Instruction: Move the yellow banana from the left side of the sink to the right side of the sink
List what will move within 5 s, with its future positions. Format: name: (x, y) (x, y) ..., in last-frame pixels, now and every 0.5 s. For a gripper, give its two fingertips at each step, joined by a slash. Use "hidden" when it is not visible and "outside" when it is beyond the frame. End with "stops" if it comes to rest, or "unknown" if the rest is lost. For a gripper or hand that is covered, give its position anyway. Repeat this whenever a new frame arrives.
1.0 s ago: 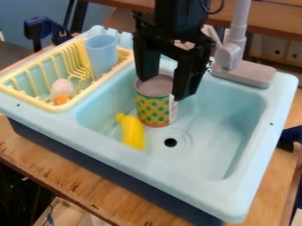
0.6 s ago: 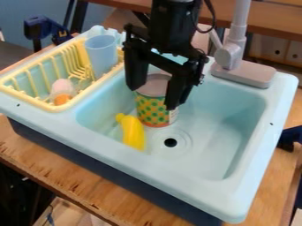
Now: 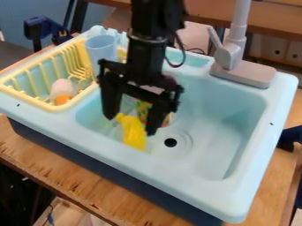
yellow banana: (133, 133) (133, 133) (133, 133) (130, 132) (129, 124) (139, 103) (176, 104) (193, 120) (209, 136) (211, 137) (212, 138)
black robot gripper: (110, 118)/(150, 135) (106, 126)/(144, 140) (110, 134)/(147, 147) (115, 138)/(144, 149) (116, 130)/(143, 139) (127, 104)/(156, 113) (164, 102)/(195, 115) (181, 119)/(210, 132) (198, 135)/(226, 148) (197, 126)/(227, 140) (195, 117)/(229, 131)

